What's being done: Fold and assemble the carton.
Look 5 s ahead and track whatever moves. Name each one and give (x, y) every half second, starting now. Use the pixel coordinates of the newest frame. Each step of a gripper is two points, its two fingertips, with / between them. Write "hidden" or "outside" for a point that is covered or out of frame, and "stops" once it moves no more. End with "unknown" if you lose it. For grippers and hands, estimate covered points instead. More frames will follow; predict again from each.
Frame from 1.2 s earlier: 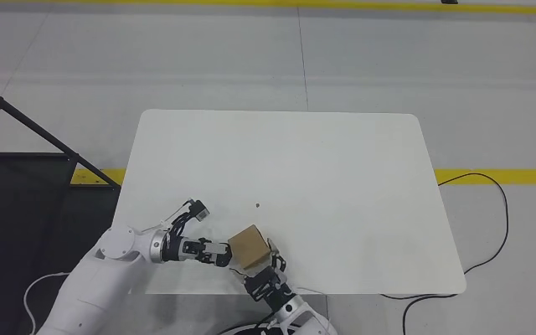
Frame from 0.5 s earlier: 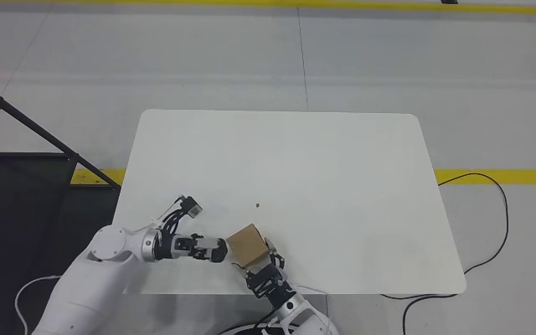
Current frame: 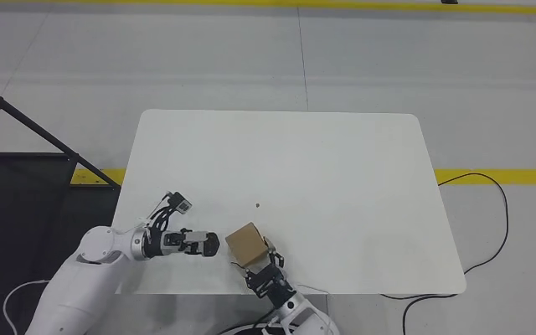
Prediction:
brown cardboard carton: (247, 245) (247, 242) (244, 242) (243, 241) (243, 241) (252, 240) (256, 235) (259, 231) (259, 239) (257, 252) (263, 246)
robot's left gripper: (218, 243)/(204, 234) (214, 233)/(194, 223) (214, 234)/(194, 225) (215, 234)/(195, 225) (215, 235)/(197, 225) stops
robot's right gripper: (231, 264)/(267, 237) (232, 263)/(266, 232) (228, 266)/(264, 232) (228, 264)/(264, 230) (228, 264)/(265, 229) (240, 267)/(273, 224) (238, 254)/(272, 213) (245, 254)/(271, 203) (258, 281)/(275, 217) (258, 297)/(274, 227) (263, 290)/(287, 217)

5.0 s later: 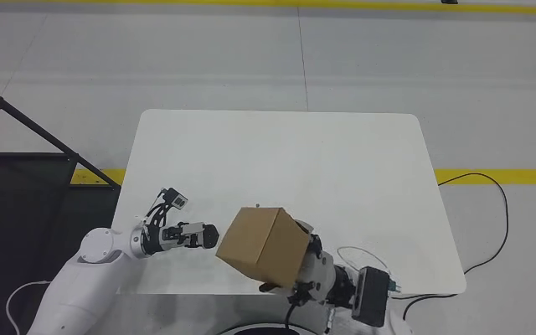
brown cardboard carton: (263, 246) (251, 244) (247, 243) (255, 246) (262, 249) (259, 249) (246, 249) (250, 232) (257, 214) stops
robot's left gripper: (217, 235)/(200, 225) (217, 235)/(200, 225) (217, 235)/(199, 225) (217, 234)/(198, 224) (216, 234)/(197, 224) (214, 232)/(195, 223) (206, 228)/(184, 220) stops
robot's right gripper: (263, 290)/(287, 217) (236, 281)/(277, 227) (229, 269)/(272, 237) (233, 270)/(280, 230) (254, 287)/(288, 224) (254, 291)/(285, 225) (233, 285)/(260, 232) (239, 247)/(266, 211) (246, 233)/(274, 204) (246, 232)/(273, 205) (246, 245)/(280, 207)

